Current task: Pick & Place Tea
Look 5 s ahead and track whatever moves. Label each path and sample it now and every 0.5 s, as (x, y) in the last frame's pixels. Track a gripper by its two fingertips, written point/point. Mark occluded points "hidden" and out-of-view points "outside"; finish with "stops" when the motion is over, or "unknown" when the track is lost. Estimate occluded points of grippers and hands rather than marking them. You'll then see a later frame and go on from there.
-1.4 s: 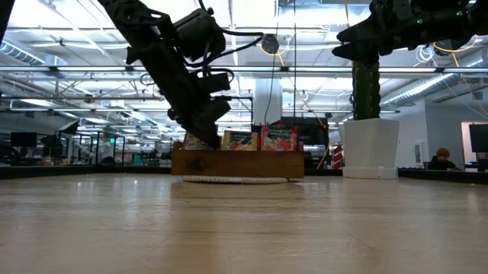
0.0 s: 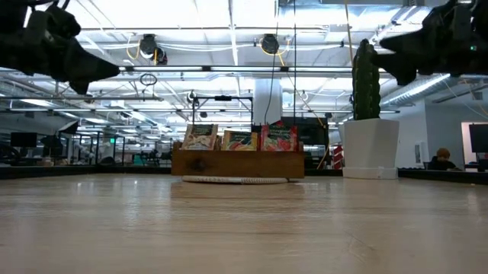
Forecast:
robot's left gripper: (123, 72)/(122, 71) (120, 82)/(120, 81) stops
robot's right gripper: (384, 43)/(374, 58) (369, 81)/(372, 89) stops

